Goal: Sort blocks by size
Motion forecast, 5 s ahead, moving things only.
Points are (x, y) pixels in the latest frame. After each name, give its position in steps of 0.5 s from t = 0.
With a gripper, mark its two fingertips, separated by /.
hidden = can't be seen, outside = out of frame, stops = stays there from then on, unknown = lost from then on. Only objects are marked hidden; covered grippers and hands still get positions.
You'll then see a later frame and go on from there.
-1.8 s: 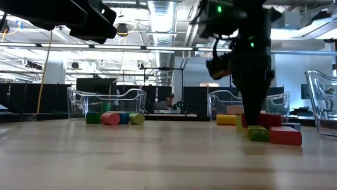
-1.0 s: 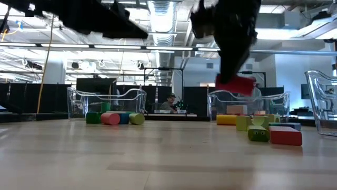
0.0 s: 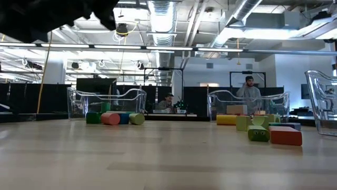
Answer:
dark red rectangular block: hidden hidden hidden hidden hidden hidden hidden hidden hidden (107, 57) (105, 76)
robot's left gripper: outside outside outside outside outside outside outside (132, 9)/(130, 7) (118, 42)/(118, 42) (110, 67)/(111, 67) (108, 80)/(110, 81)

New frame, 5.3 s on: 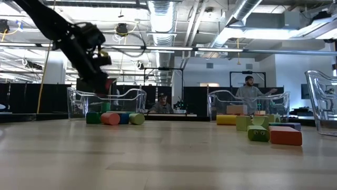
dark red rectangular block: (104, 88) (103, 95) (100, 107) (100, 111) (100, 113) stops
robot's left gripper: (104, 93)/(106, 95) (100, 101)/(103, 102) (100, 101)/(104, 102) (105, 83)/(109, 84) (108, 52)/(110, 48) (95, 41)/(83, 33) (89, 80)/(78, 82) (89, 88)/(80, 92) (86, 92)/(79, 96) (91, 103)/(84, 109) (93, 109)/(86, 115)

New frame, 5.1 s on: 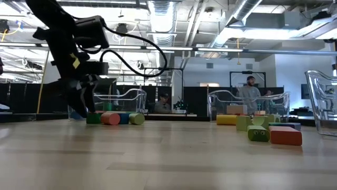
dark green arch block: (94, 118) (98, 118) (98, 118) (102, 118) (111, 116) (114, 113) (111, 118) stops
light green cylinder: (137, 119) (137, 119) (137, 119) (137, 119) (141, 119) (154, 119) (168, 119) (181, 119) (194, 119) (205, 119) (208, 119)
blue arch block: (125, 118) (125, 118) (125, 118) (125, 118) (128, 118) (131, 118) stops
robot's left gripper: (92, 111)/(86, 116) (95, 112)/(91, 115) (95, 112)/(90, 115) (98, 111)/(92, 114) (99, 123)/(94, 127) (83, 125)/(83, 125) (80, 121)/(80, 121) (103, 100)/(91, 107) (105, 99)/(93, 106) (110, 96)/(99, 104) (114, 95)/(103, 103)
robot's right gripper: outside outside/(180, 7) outside/(180, 7) outside/(180, 7) outside/(181, 7) outside/(181, 7) outside/(181, 7) outside/(181, 7) outside/(181, 7) outside/(181, 8) outside/(185, 8)

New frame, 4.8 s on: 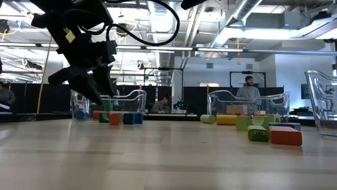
salmon red cylinder: (114, 119) (117, 119) (115, 119) (103, 118) (99, 118) (92, 118) (85, 119) (85, 119) (87, 116) (91, 111) (100, 99)
robot's left gripper: (111, 95)/(101, 103) (120, 96)/(107, 102) (118, 105)/(106, 108) (115, 116)/(103, 120) (102, 109)/(89, 111) (100, 113)/(87, 116) (88, 127)/(73, 128) (87, 127)/(78, 128) (92, 124)/(83, 125) (98, 116)/(87, 117) (98, 113)/(86, 115)
robot's right gripper: outside/(181, 8) outside/(190, 7) outside/(193, 7) outside/(192, 7) outside/(193, 8) outside/(193, 8) outside/(194, 7) outside/(199, 1) outside outside outside

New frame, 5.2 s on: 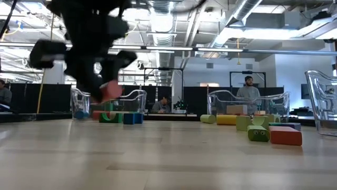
salmon red cylinder: (107, 92) (138, 31) (123, 19) (114, 47) (115, 76) (117, 91) (116, 101) (113, 115) stops
robot's left gripper: (113, 98)/(102, 100) (147, 35)/(140, 37) (126, 14)/(125, 14) (117, 48)/(118, 49) (117, 79)/(118, 80) (118, 93)/(119, 94) (118, 93)/(120, 94) (117, 94)/(120, 95) (120, 93)/(123, 94) (127, 88)/(129, 88) (130, 53)/(130, 50)

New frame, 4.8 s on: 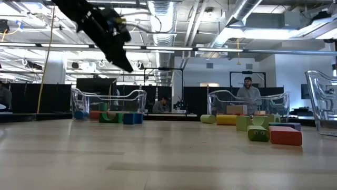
robot's left gripper: (130, 71)/(131, 70) (121, 37)/(119, 32) (111, 64)/(109, 60) (106, 82)/(103, 80) (102, 111)/(98, 115) (105, 115)/(100, 118) (104, 116)/(102, 117) (108, 112)/(109, 116) (107, 116)/(108, 120) (107, 118)/(107, 120) (111, 113)/(110, 114)
robot's right gripper: outside outside outside outside outside outside outside outside/(224, 16) outside/(223, 15) outside/(223, 15) outside/(219, 13)

